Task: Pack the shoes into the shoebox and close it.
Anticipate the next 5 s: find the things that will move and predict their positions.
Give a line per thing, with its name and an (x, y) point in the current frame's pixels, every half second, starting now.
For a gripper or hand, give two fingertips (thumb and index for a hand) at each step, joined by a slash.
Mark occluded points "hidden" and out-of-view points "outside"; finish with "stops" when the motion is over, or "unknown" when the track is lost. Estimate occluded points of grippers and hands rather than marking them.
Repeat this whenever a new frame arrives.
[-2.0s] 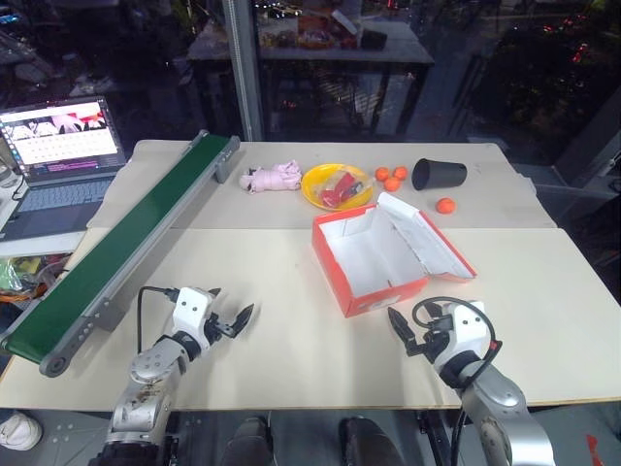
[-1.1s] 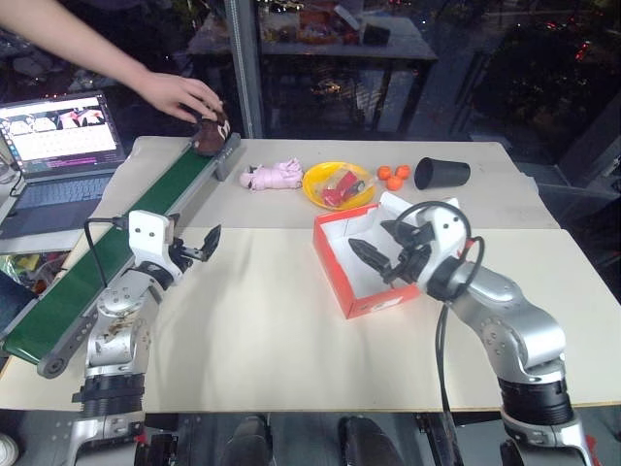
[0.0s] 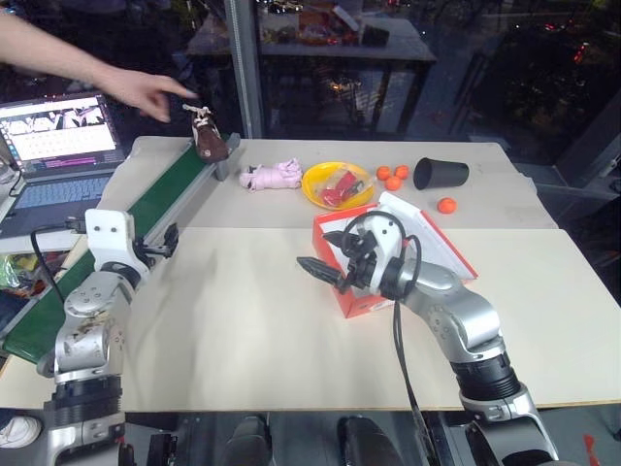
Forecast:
brown shoe with white laces: (209, 138) (193, 149) (170, 171) (145, 197) (119, 220) (135, 210) (288, 149) (338, 146) (362, 138) (375, 201) (384, 251)
left gripper: (130, 219)/(176, 222) (142, 221)/(185, 227) (118, 218)/(164, 221) (85, 211)/(130, 214) (99, 213)/(138, 219) (118, 206)/(144, 215) (271, 154)/(285, 158) (311, 160)/(327, 165) (311, 166)/(331, 173) (284, 182)/(311, 188) (264, 194)/(295, 200)
right gripper: (296, 258)/(321, 235) (297, 259)/(323, 236) (291, 251)/(316, 226) (290, 254)/(312, 226) (292, 254)/(313, 226) (298, 248)/(319, 224) (328, 165)/(340, 175) (349, 140)/(354, 152) (375, 129)/(376, 141) (383, 190)/(385, 198) (387, 240)/(391, 237)
human hand: (168, 120)/(197, 96) (167, 130)/(191, 121) outside outside outside outside outside outside outside outside outside

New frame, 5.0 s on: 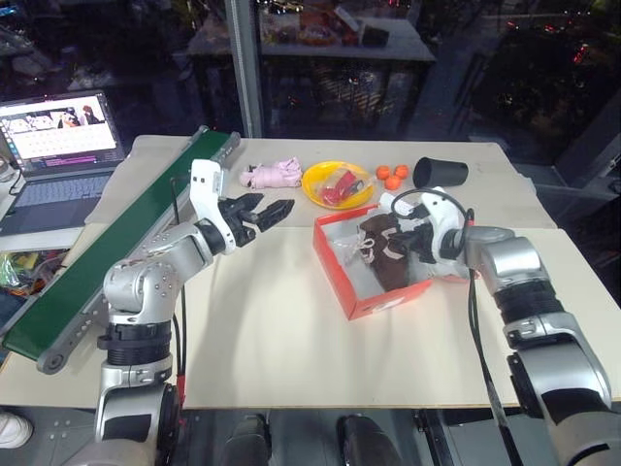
brown shoe with white laces: (384, 251) (381, 258) (381, 259) hidden hidden hidden hidden (394, 260) (384, 257) stops
brown shoe with white laces: hidden (197, 126) (197, 144) (178, 165) (156, 188) (126, 217) (148, 217) (292, 131) (333, 117) (348, 123) (361, 132)
red shoebox with hinged lid: (380, 257) (383, 259) (386, 260) (388, 260) (389, 260) (389, 260) (402, 263) (397, 262) (387, 259) stops
left gripper: (264, 194)/(295, 200) (251, 198)/(283, 206) (198, 209)/(233, 216) (115, 220)/(155, 224) (75, 224)/(117, 225) (90, 235)/(128, 240) (123, 234)/(153, 240) (278, 154)/(299, 160) (319, 141)/(339, 149) (333, 150)/(351, 157) (321, 158)/(342, 166)
right gripper: (387, 240)/(391, 237) (357, 229)/(376, 213) (323, 221)/(346, 199) (295, 260)/(317, 234) (282, 275)/(303, 248) (285, 272)/(307, 244) (291, 262)/(314, 235) (325, 132)/(337, 152) (353, 100)/(360, 130) (374, 108)/(379, 134) (379, 109)/(382, 127)
human hand: outside (175, 116)/(204, 116) (158, 114)/(188, 103) outside outside outside outside outside outside outside outside

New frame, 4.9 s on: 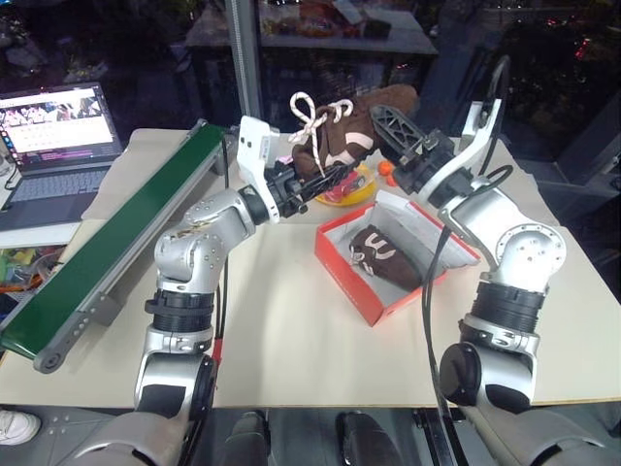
brown shoe with white laces: (384, 257) (384, 257) (386, 262) (395, 283) (380, 297) (374, 296) (382, 296) (382, 295) (379, 295) (350, 288) (323, 282)
brown shoe with white laces: (352, 132) (387, 131) (393, 227) (404, 282) (391, 292) (390, 285) (400, 282) (399, 282) (397, 281) (370, 276) (346, 273)
red shoebox with hinged lid: (387, 259) (387, 259) (389, 263) (399, 284) (393, 294) (392, 289) (401, 288) (400, 288) (398, 287) (373, 279) (351, 273)
left gripper: (336, 158)/(354, 165) (279, 158)/(310, 169) (256, 166)/(291, 178) (250, 171)/(286, 183) (246, 180)/(282, 190) (264, 203)/(296, 221) (300, 226)/(321, 254) (315, 233)/(330, 265) (308, 230)/(325, 262) (303, 227)/(321, 260) (308, 225)/(326, 260)
right gripper: (372, 107)/(375, 126) (400, 114)/(404, 128) (393, 210)/(398, 215) (395, 281)/(404, 279) (362, 293)/(383, 284) (341, 261)/(361, 242) (435, 241)/(457, 222) (461, 294)/(473, 277) (446, 312)/(454, 294) (414, 302)/(424, 286) (400, 306)/(412, 290)

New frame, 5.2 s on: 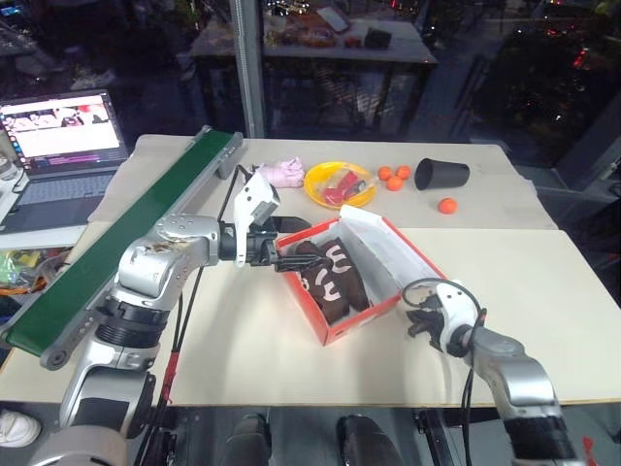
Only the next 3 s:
red shoebox with hinged lid: (349, 274) (343, 268) (338, 264) (330, 266) (327, 272) (330, 273) (332, 273)
left gripper: (312, 224)/(330, 259) (313, 221)/(330, 256) (309, 217)/(326, 251) (278, 219)/(294, 254) (246, 231)/(263, 266) (258, 245)/(276, 280) (266, 258)/(283, 293)
right gripper: (406, 315)/(419, 298) (394, 266)/(407, 261) (376, 231)/(387, 232) (335, 242)/(345, 240) (319, 257)/(328, 252) (339, 261)/(354, 250) (378, 251)/(403, 233)

